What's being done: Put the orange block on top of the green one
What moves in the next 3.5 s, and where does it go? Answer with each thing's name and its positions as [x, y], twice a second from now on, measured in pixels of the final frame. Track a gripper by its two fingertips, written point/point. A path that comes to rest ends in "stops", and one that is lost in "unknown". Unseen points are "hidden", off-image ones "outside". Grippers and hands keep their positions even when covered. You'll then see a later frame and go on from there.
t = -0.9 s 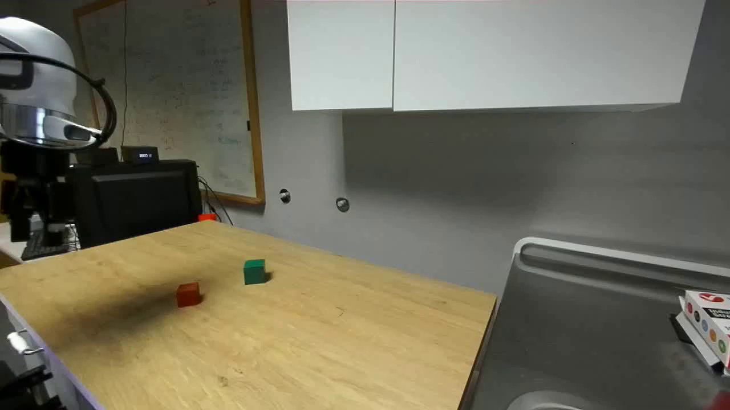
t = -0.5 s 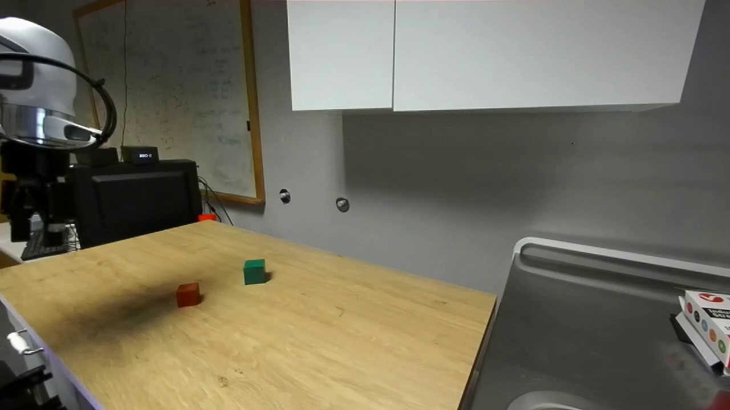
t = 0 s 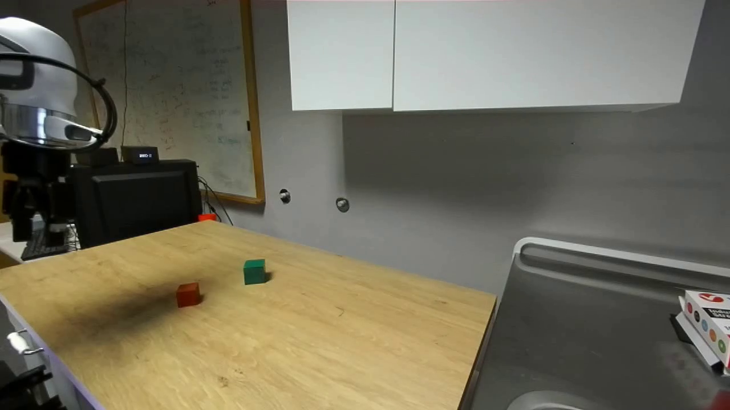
orange block: [188, 295] [188, 295] [188, 295] [188, 295] [189, 294] [197, 286] [219, 254] [233, 244]
gripper: [55, 246]/[25, 242] [112, 244]/[86, 238] [160, 266]/[138, 256] [187, 288]/[169, 276] [195, 305]/[182, 294] [205, 293]/[198, 287] [228, 262]/[219, 258] [243, 249]/[234, 246]

